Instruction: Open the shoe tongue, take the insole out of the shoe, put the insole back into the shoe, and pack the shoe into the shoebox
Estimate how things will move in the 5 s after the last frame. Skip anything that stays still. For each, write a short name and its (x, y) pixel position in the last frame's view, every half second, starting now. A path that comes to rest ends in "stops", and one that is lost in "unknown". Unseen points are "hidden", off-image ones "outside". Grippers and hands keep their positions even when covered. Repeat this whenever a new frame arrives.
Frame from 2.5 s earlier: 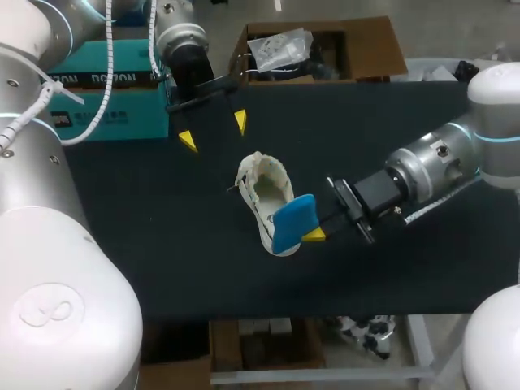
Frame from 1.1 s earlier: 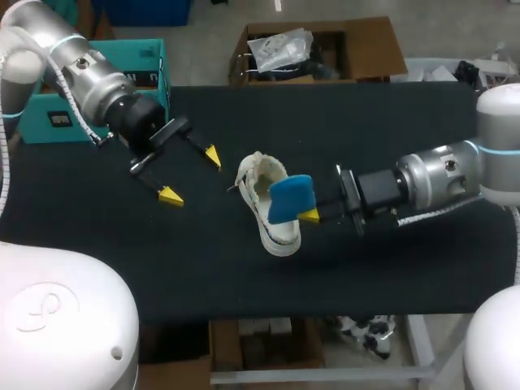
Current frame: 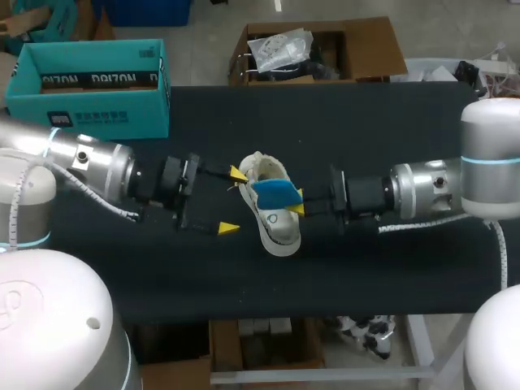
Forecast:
blue and white insole: (277, 197) (277, 199) (276, 196) (276, 196) (277, 202) (277, 203) (277, 204) (278, 204) (278, 206) stops
robot's left gripper: (234, 201) (252, 197) (260, 194) (261, 197) (262, 198) (262, 195) (263, 195) (264, 196) stops

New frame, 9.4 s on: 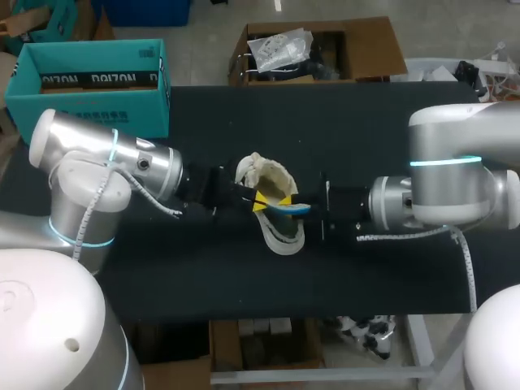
robot's left gripper: (261, 202) (266, 201) (271, 200) stops
robot's right gripper: (285, 209) (287, 207) (288, 206) (302, 207) (297, 206) (295, 206) (295, 204) (300, 208) (297, 206) (294, 205) (302, 204)

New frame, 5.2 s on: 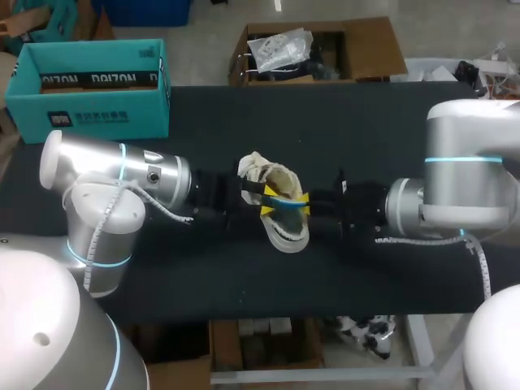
robot's left gripper: (269, 200) (268, 197) (269, 199) (270, 200) (272, 199) (268, 201) (268, 197) (245, 186) (216, 179) (204, 176) (204, 175)
robot's right gripper: (303, 204) (299, 205) (299, 206) (297, 210) (295, 210) (292, 210) (295, 216) (291, 230) (295, 225) (283, 220) (281, 229)

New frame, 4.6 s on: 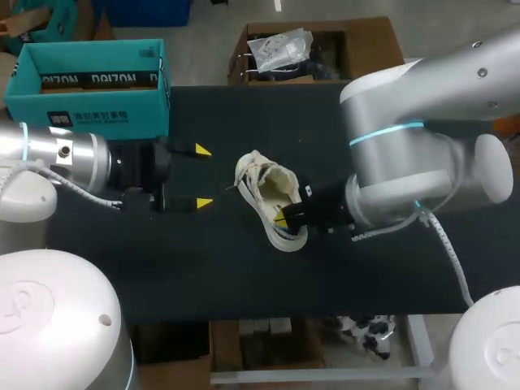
white canvas sneaker: (273, 200) (273, 200) (273, 200) (273, 200) (273, 200) (273, 200) (273, 200) (273, 200) (272, 198) (267, 178) (260, 149)
blue and white insole: (277, 205) (277, 205) (276, 205) (276, 206) (276, 206) (276, 206) (276, 206) (276, 206) (276, 204) (270, 185) (257, 157)
robot's left gripper: (203, 175) (204, 175) (209, 178) (212, 175) (226, 171) (240, 174) (253, 187) (258, 189) (259, 192) (254, 172) (252, 133)
robot's right gripper: (282, 221) (281, 228) (294, 210) (325, 198) (362, 200) (371, 190) (366, 187) (370, 190) (374, 201) (375, 198) (390, 178)

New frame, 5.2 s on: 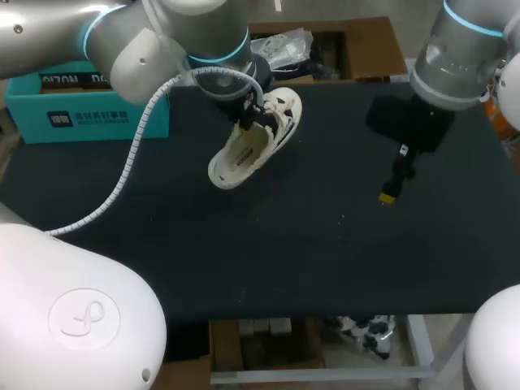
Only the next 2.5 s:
white canvas sneaker: (256, 138) (212, 88) (127, 35) (102, 44) (90, 58) (96, 79)
blue and white insole: (251, 147) (201, 94) (114, 35) (90, 46) (79, 61) (86, 83)
robot's left gripper: (244, 123) (198, 64) (116, 7) (76, 5) (69, 40) (82, 62)
robot's right gripper: (393, 178) (392, 178) (391, 179) (396, 168) stops

